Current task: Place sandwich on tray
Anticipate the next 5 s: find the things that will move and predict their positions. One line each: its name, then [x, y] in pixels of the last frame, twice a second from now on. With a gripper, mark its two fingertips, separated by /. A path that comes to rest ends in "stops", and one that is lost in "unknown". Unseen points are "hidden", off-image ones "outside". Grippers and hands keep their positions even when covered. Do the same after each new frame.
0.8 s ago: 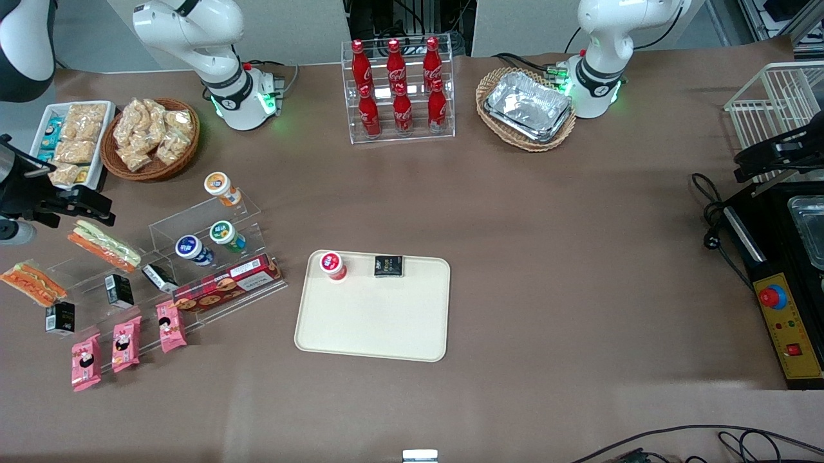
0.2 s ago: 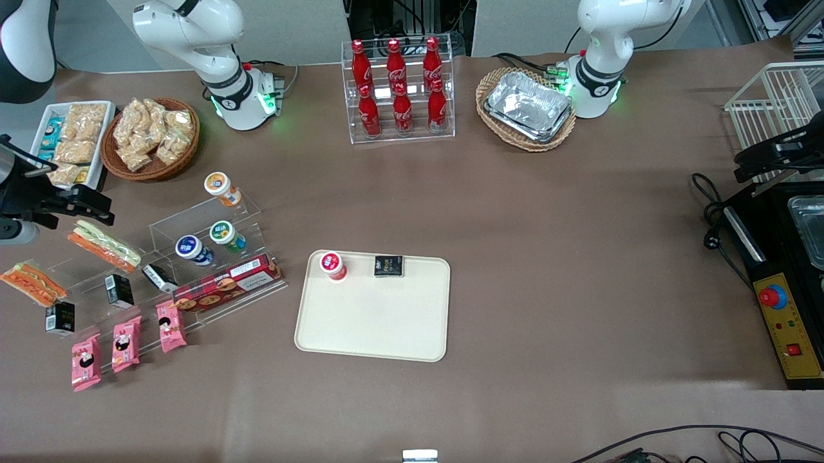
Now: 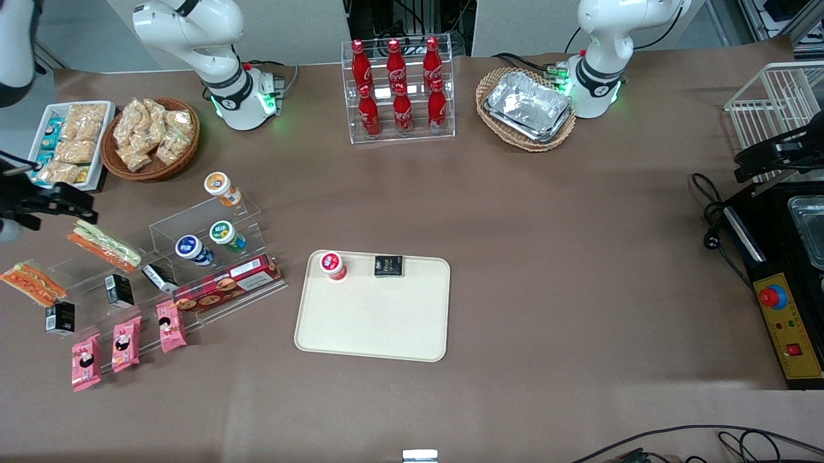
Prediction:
wrapped triangular sandwich: [33, 283] [33, 283] [33, 283] [33, 283] [33, 283] [33, 283] [34, 285] [36, 287] [37, 290] [127, 310] [258, 317]
gripper: [43, 225]/[94, 220] outside/[38, 212] outside/[9, 230] outside/[10, 240] outside/[18, 247] outside/[22, 262] outside/[34, 268] [15, 296]/[31, 281] [16, 289]/[25, 281] [124, 313]/[130, 304] [250, 314]/[254, 306]

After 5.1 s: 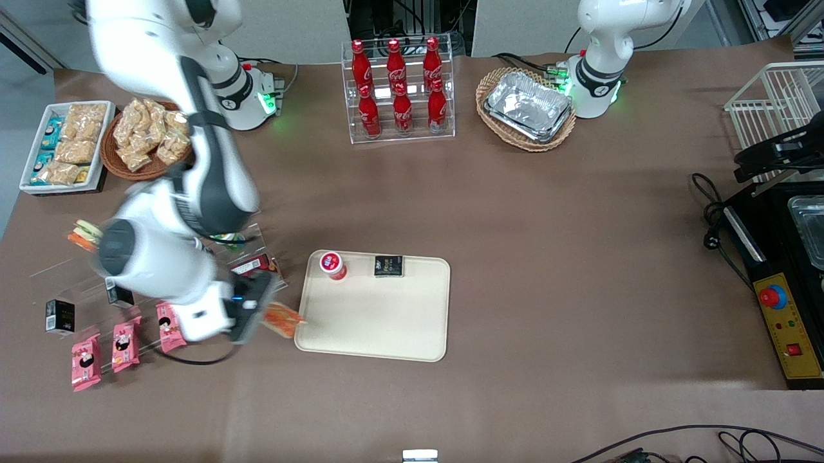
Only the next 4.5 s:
wrapped triangular sandwich: [277, 318] [331, 321] [366, 323] stops
gripper: [267, 317]/[272, 308] [350, 320]/[353, 312] [363, 323]/[365, 315] [371, 326]/[374, 316] [369, 335]/[381, 304] [371, 338]/[385, 304] [365, 331]/[380, 295] [319, 309]/[342, 268] [234, 253]/[279, 228] [141, 217]/[194, 207]

